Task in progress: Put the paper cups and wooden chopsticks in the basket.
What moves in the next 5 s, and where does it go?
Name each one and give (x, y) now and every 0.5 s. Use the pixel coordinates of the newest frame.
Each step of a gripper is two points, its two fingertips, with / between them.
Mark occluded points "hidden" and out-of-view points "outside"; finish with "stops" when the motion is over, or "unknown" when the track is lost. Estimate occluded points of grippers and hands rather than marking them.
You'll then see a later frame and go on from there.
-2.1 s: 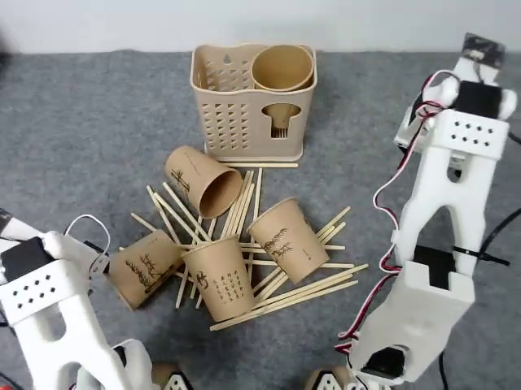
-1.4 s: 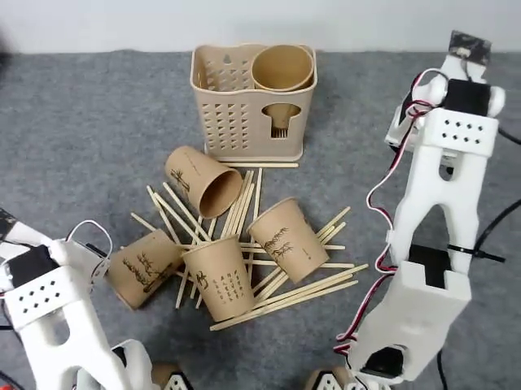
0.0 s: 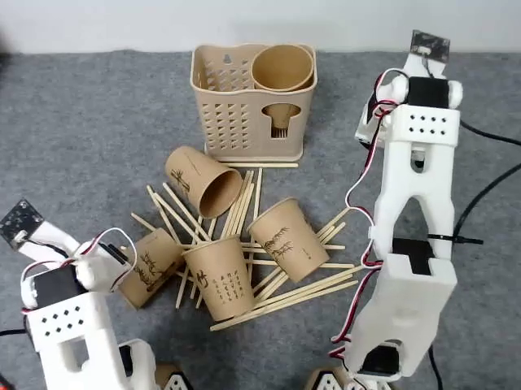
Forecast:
brown paper cup with bamboo print: (148, 267) (148, 265) (147, 262) (147, 260) (151, 262) (153, 259) (154, 273) (151, 309) (147, 317) stops
brown paper cup with calligraphy: (220, 277) (220, 277) (220, 277) (220, 277) (220, 277) (220, 277) (227, 293) (240, 352) (238, 382) (238, 370) (238, 366)
wooden chopstick: (189, 247) (189, 246) (189, 244) (189, 242) (189, 242) (189, 242) (188, 254) (186, 280) stops
wooden chopstick: (282, 302) (282, 302) (282, 302) (282, 302) (282, 302) (282, 302) (284, 306) (291, 314) stops
wooden chopstick: (284, 305) (284, 305) (284, 305) (284, 305) (284, 305) (284, 305) (290, 314) (308, 337) (314, 344) stops
wooden chopstick: (298, 291) (298, 291) (298, 291) (298, 291) (298, 291) (298, 291) (303, 298) (317, 317) (322, 321) stops
wooden chopstick: (178, 243) (181, 244) (184, 245) (186, 246) (186, 246) (187, 245) (188, 242) (189, 237) stops
left gripper: (122, 294)/(132, 272) (119, 290)/(128, 267) (114, 285)/(123, 260) (111, 281)/(120, 255) (121, 287)/(135, 264) (127, 286)/(138, 266) (127, 284)/(136, 265) (116, 283)/(128, 262) (104, 280)/(135, 252) (98, 283)/(148, 254) (101, 292)/(147, 277)

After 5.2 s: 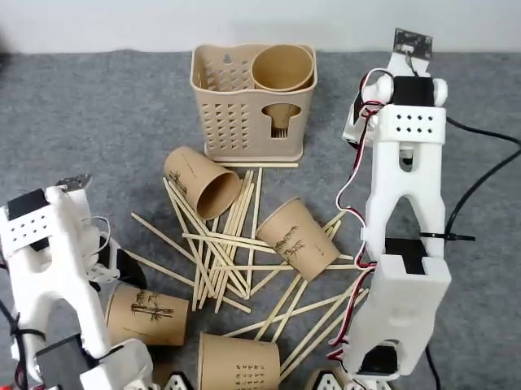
left gripper: (102, 297)/(146, 288) (102, 299)/(116, 292) (88, 250)/(106, 244) (92, 266)/(128, 263) (93, 274)/(149, 278) (95, 283)/(149, 290) (82, 282)/(135, 286) (67, 275)/(116, 281) (88, 295)/(138, 303) (88, 302)/(137, 310) (99, 317)/(144, 327)
right gripper: (386, 163)/(396, 164) (384, 161)/(394, 163) (384, 161)/(394, 163) (384, 161)/(394, 163) (384, 161)/(394, 163) (382, 162)/(391, 164) (378, 164)/(388, 166) (374, 163)/(384, 164) (370, 161)/(379, 163) stops

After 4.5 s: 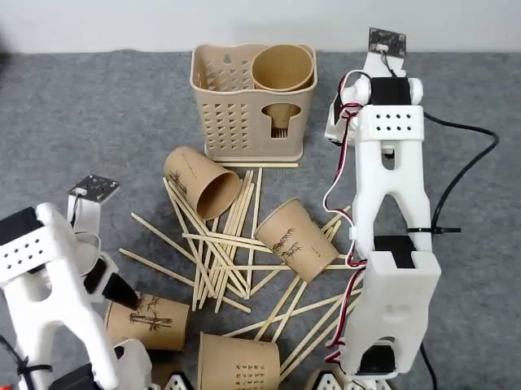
brown paper cup with bamboo print: (147, 321) (147, 322) (146, 322) (134, 314) (50, 248) (24, 232) (30, 239) (30, 239) (28, 246) (47, 217) (88, 125)
left gripper: (88, 302)/(137, 310) (99, 317)/(144, 327) (101, 317)/(143, 326) (99, 310)/(109, 310) (64, 247)/(70, 243) (47, 232)/(74, 220) (43, 240)/(73, 236) (41, 242)/(52, 254) (43, 252)/(51, 255) (54, 226)/(58, 229) (76, 143)/(79, 146)
right gripper: (370, 161)/(379, 163) (370, 161)/(379, 163) (370, 161)/(379, 163) (370, 158)/(379, 160) (370, 158)/(379, 160) (369, 158)/(378, 160) (364, 158)/(374, 159) (359, 158)/(369, 158) stops

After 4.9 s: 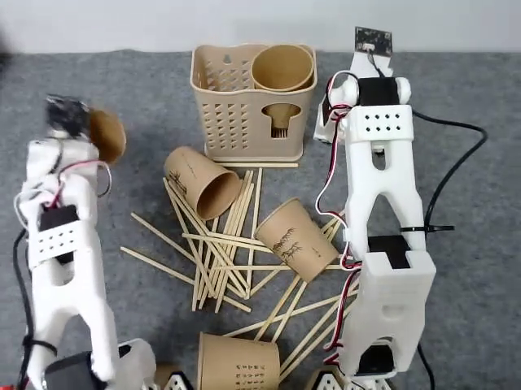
brown paper cup with bamboo print: (91, 138) (77, 73) (145, 32) (249, 14) (279, 30) (279, 47) (282, 65) stops
left gripper: (80, 154)/(83, 158) (62, 95)/(61, 100) (126, 53)/(123, 58) (227, 31)/(223, 36) (261, 42)/(256, 46) (261, 54)/(256, 58) (255, 58)/(293, 13) (155, 86)/(221, 64) (152, 131)/(209, 133) (180, 179)/(218, 200) (193, 194)/(217, 214)
right gripper: (360, 159)/(370, 160) (360, 161)/(370, 162) (373, 160)/(383, 161) (391, 158)/(401, 160) stops

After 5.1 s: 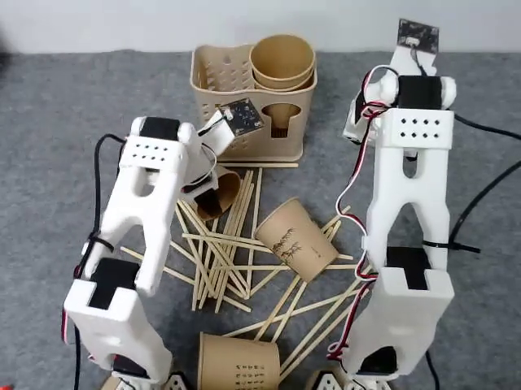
brown paper cup with bamboo print: (203, 183) (194, 165) (194, 168) (194, 171) (194, 174) (194, 174) (194, 174) (191, 177) (183, 184) (145, 194) (159, 77)
brown paper cup with bamboo print: (296, 240) (296, 240) (296, 240) (296, 240) (296, 240) (294, 240) (291, 240) (291, 238) (294, 233) (318, 215) (360, 199)
wooden chopstick: (189, 237) (189, 237) (189, 237) (189, 237) (189, 237) (189, 237) (189, 237) (184, 239) (172, 243) (146, 263) (138, 270)
wooden chopstick: (207, 242) (205, 242) (205, 242) (205, 242) (205, 242) (205, 242) (205, 242) (202, 243) (193, 246) (161, 270) (154, 288)
wooden chopstick: (208, 235) (207, 235) (207, 235) (207, 235) (207, 235) (207, 235) (207, 235) (204, 235) (197, 235) (158, 261) (140, 268)
left gripper: (195, 195)/(217, 214) (184, 172)/(190, 177) (136, 192)/(152, 190) (88, 212)/(115, 203) (41, 232)/(77, 216) (2, 268)/(20, 257) (0, 275)/(10, 265) (0, 275)/(10, 265) (0, 275)/(10, 265) (2, 277)/(12, 267) (10, 290)/(22, 279)
right gripper: (388, 159)/(397, 161) (388, 159)/(397, 161) (334, 168)/(344, 164) (280, 178)/(290, 166) (226, 187)/(236, 169) (203, 197)/(207, 170) (201, 192)/(204, 172) (199, 188)/(200, 178) (190, 186)/(193, 179) (163, 185)/(168, 179) (182, 75)/(188, 68)

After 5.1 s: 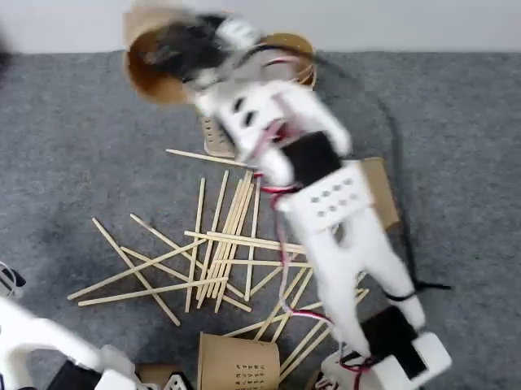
brown paper cup with bamboo print: (161, 54) (296, 23) (291, 21) (290, 34) (293, 40) (295, 47) (291, 58) (289, 50) (291, 56) (291, 56) (290, 60)
brown paper cup with bamboo print: (368, 196) (381, 200) (373, 200) stops
left gripper: (11, 292)/(24, 282) (18, 297)/(31, 286) (23, 301)/(36, 289) (28, 304)/(42, 292) (29, 305)/(43, 294) (30, 305)/(44, 295) (31, 305)/(45, 295) (41, 312)/(55, 301) stops
right gripper: (186, 53)/(192, 46) (324, 32)/(335, 26) (319, 26)/(342, 8) (313, 34)/(335, 23) (317, 45)/(333, 37) (320, 55)/(330, 52) (316, 63)/(324, 62) (313, 54)/(322, 52) (316, 59)/(324, 58) stops

